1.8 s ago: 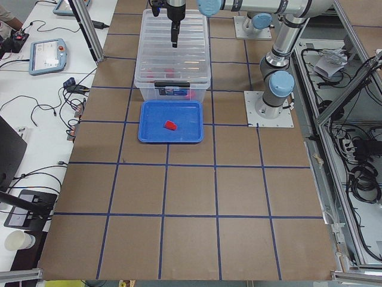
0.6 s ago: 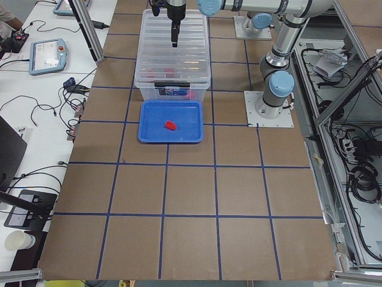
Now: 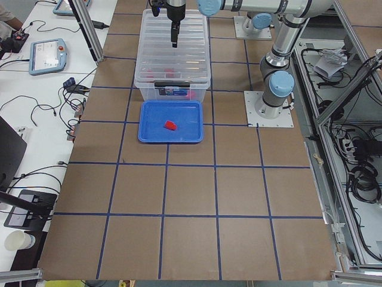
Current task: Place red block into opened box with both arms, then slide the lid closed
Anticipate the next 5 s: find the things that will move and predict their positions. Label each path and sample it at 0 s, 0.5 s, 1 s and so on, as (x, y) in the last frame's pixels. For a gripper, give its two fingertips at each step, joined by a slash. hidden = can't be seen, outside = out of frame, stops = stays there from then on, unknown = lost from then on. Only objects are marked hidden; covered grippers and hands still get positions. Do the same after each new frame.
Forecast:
clear plastic box lid: (174, 46) (174, 45) (174, 45) (174, 43) (174, 40) (174, 37) (175, 32) (175, 27) (175, 22) (176, 19) (176, 17)
robot's left gripper: (175, 48)/(177, 36) (175, 48)/(177, 36) (175, 48)/(177, 36) (176, 49)/(178, 37) (176, 49)/(178, 37) (175, 49)/(177, 37) (175, 49)/(177, 37) (176, 49)/(178, 37) (177, 51)/(179, 39) (176, 51)/(178, 39) (175, 65)/(175, 51)
robot's right gripper: outside (178, 5)/outside (176, 10)/(179, 2) (176, 14)/(178, 5) (175, 14)/(178, 5) (175, 9)/(177, 2) (175, 4)/outside outside outside outside outside

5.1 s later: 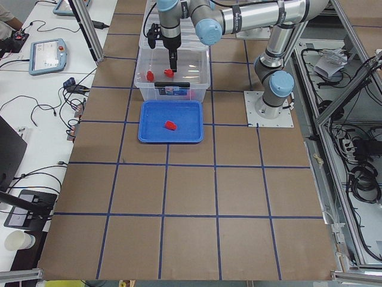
red block: (171, 125) (171, 125) (171, 125) (171, 125) (171, 125) (171, 125) (168, 122) (163, 112) (158, 88) (160, 69) (164, 68)
robot's left gripper: (175, 72)/(175, 58) (172, 98)/(174, 83) (166, 116)/(171, 102) (170, 129)/(175, 115) (171, 133)/(176, 120) (170, 130)/(174, 118) (171, 127)/(173, 122) (163, 118)/(165, 113) (158, 90)/(160, 85) (160, 69)/(162, 64) (164, 71)/(165, 67)

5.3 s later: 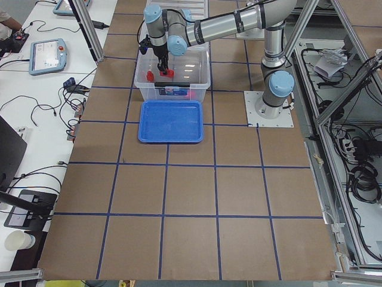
red block: (165, 73) (168, 78) (170, 81) hidden hidden hidden hidden hidden hidden hidden hidden
robot's left gripper: (166, 75)/(167, 71) (168, 80)/(169, 76) (172, 85)/(172, 81) (174, 87)/(175, 83) (171, 85)/(172, 79) (167, 77)/(169, 67) (169, 58)/(171, 46) (176, 44)/(178, 32) (176, 48)/(178, 36) stops

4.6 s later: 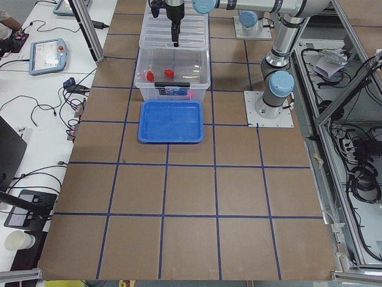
clear plastic box lid: (176, 17) (176, 17) (176, 17) (176, 19) (175, 24) (175, 28) (174, 32) (174, 37) (174, 40) stops
robot's right gripper: outside outside outside outside outside outside (179, 3)/outside (179, 6)/outside (179, 9)/(181, 1) stops

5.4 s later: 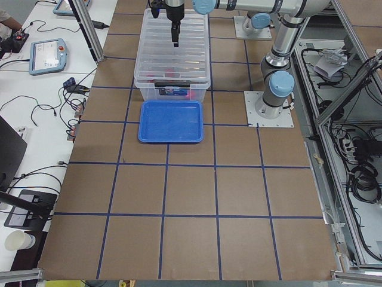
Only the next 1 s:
robot's right gripper: (179, 1)/outside outside outside

